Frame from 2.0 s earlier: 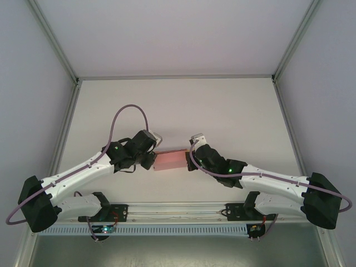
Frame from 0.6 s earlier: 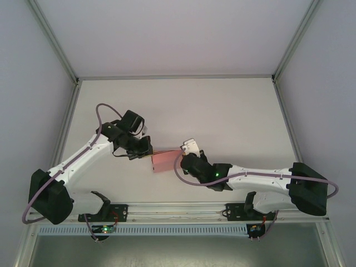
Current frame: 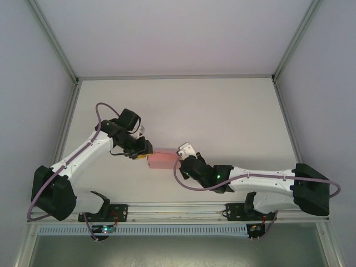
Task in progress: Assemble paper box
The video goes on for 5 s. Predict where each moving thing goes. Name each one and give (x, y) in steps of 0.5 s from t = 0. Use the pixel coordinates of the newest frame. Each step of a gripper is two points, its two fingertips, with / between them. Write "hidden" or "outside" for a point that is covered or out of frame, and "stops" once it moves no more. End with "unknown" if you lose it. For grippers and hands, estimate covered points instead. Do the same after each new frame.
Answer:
robot's left gripper: (147, 155)/(152, 153) (140, 157)/(149, 157) (140, 157)/(149, 158) (142, 158)/(148, 158) (142, 157)/(146, 158) (144, 157)/(150, 160) (144, 154)/(151, 157) (144, 155)/(151, 157) (148, 155)/(150, 156) (150, 156)/(150, 156) (152, 159)/(152, 159)

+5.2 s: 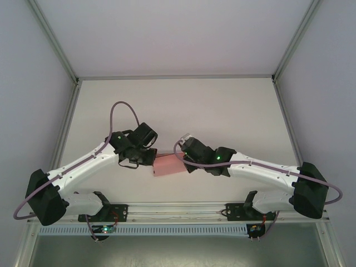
pink paper box: (170, 164) (169, 165) (168, 163) (167, 163) (166, 163) (163, 170) (163, 170) (163, 170) (164, 170) (166, 172) (166, 173)
robot's left gripper: (153, 159)/(153, 159) (153, 159)/(153, 159) (153, 157)/(153, 157) (151, 158)/(152, 158) (151, 159)/(156, 159) (143, 158)/(159, 160) (139, 160)/(159, 156) (145, 164)/(159, 159) (149, 162)/(158, 158) stops
robot's right gripper: (186, 155)/(186, 155) (186, 158)/(186, 158) (185, 158)/(185, 158) (184, 159)/(184, 159) (183, 159)/(183, 159) (181, 161)/(181, 161) (181, 163)/(181, 163) (179, 162)/(179, 162) (179, 166)/(183, 163) (175, 157)/(186, 151) (176, 165)/(185, 161)

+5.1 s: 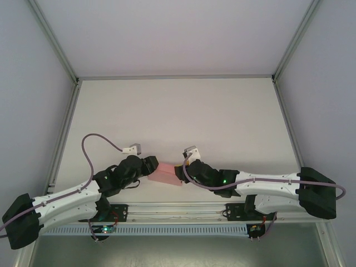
robot's left gripper: (151, 162)/(158, 160) (149, 162)/(153, 160) (150, 160)/(154, 158) (153, 156)/(157, 155) (146, 164)/(151, 163) (142, 167)/(151, 164) (142, 167)/(153, 164) (145, 166)/(150, 164) (147, 164)/(148, 163) (148, 163)/(149, 162) (141, 169)/(154, 166)

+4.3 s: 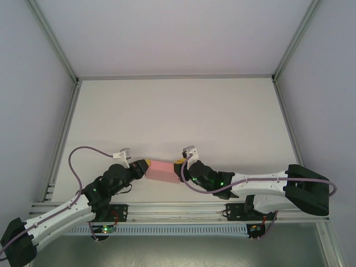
pink paper box: (163, 172) (163, 173) (162, 175) (163, 174) (167, 165) (172, 155) (176, 148) stops
robot's left gripper: (148, 162)/(149, 162) (143, 167)/(151, 165) (142, 165)/(156, 162) (130, 158)/(147, 153) (125, 158)/(144, 153) (124, 158)/(142, 152) (122, 159)/(140, 153) (120, 160)/(139, 154) (121, 160)/(139, 154) (116, 142)/(135, 137) (101, 132)/(121, 129)
robot's right gripper: (175, 163)/(177, 162) (174, 165)/(177, 163) (173, 167)/(181, 162) (159, 172)/(171, 156) (158, 179)/(163, 165) (167, 163)/(169, 154) (174, 148)/(174, 141) (175, 155)/(174, 140) (177, 163)/(178, 143) (214, 120)/(235, 113) (232, 125)/(251, 125)

